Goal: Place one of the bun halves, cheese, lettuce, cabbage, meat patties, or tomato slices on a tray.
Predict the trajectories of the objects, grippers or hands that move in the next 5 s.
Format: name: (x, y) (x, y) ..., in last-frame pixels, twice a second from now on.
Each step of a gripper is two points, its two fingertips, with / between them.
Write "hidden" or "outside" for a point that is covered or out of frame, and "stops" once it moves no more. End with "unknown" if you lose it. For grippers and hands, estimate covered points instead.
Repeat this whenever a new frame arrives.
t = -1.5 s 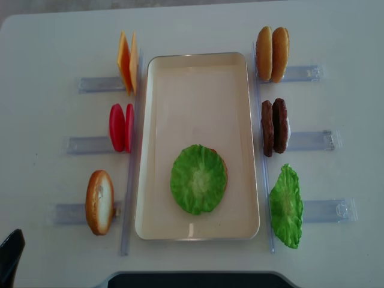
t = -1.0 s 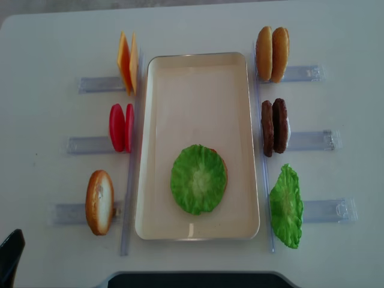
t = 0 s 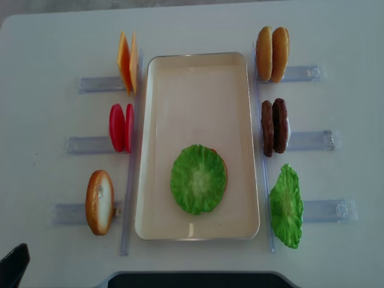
robot's left gripper: outside/(31, 232) outside/(10, 198) outside outside/(16, 81) outside/(28, 81) (41, 94)/(90, 88) (78, 113)/(124, 106) (90, 120)/(135, 111) (101, 119)/(143, 110) (108, 121)/(149, 112) (112, 123)/(152, 114)

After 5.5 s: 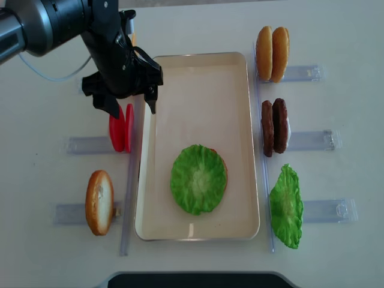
robot's left gripper: (113, 121)/(153, 112) (114, 121)/(154, 113) (114, 127)/(154, 120) (111, 136)/(151, 132) (111, 131)/(151, 126) (112, 132)/(152, 127) (123, 130)/(140, 128) (130, 130)/(134, 130) (127, 128)/(130, 127) (131, 97)/(134, 96) (137, 107)/(140, 106)

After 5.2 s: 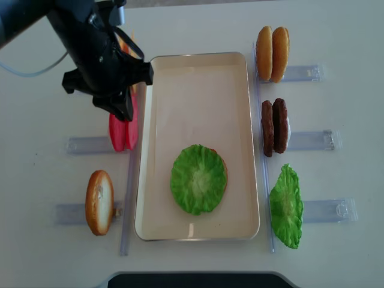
red tomato slice: (131, 121) (136, 136) (140, 151) (180, 141) (211, 142) (209, 163) (207, 162) (207, 168) stops
robot's left gripper: (127, 119)/(130, 119) (104, 134)/(107, 133) (137, 144)/(141, 144) (205, 121)/(208, 120) (221, 137)/(224, 136) (212, 159)/(215, 158) (210, 158)/(212, 156) (210, 165)/(213, 164) (210, 164)/(212, 163) (209, 163)/(212, 162) (211, 159)/(213, 158)

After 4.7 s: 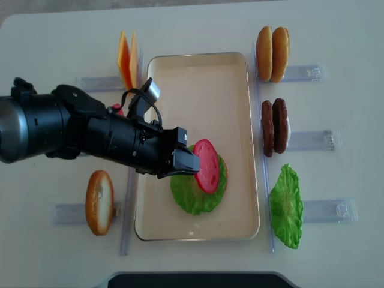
green lettuce leaf: (198, 179) (198, 179) (198, 179) (198, 179) (198, 179) (198, 179) (198, 179) (202, 180) (205, 182) stops
bun half: (202, 176) (202, 176) (202, 176) (202, 176) (202, 176) (202, 176) (202, 176) (206, 177) (209, 178) stops
robot's left gripper: (209, 163)/(212, 161) (212, 159)/(214, 157) (211, 163)/(213, 161) (209, 162)/(211, 160) (209, 162)/(211, 160) (209, 162)/(211, 160) (208, 161)/(210, 160) (207, 162)/(209, 161) (211, 172)/(213, 171) (207, 170)/(209, 169) (203, 170)/(209, 167)

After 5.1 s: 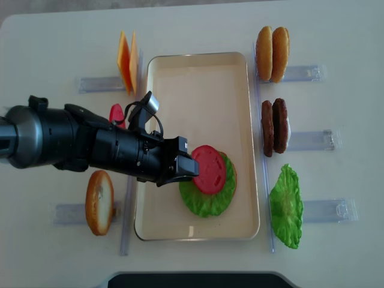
robot's left gripper: (202, 171)/(210, 166) (197, 176)/(218, 162) (210, 191)/(230, 174) (205, 181)/(227, 168) (201, 118)/(227, 109) (167, 64)/(196, 59) (51, 85)/(82, 80) outside/(25, 89) outside/(11, 70) outside outside

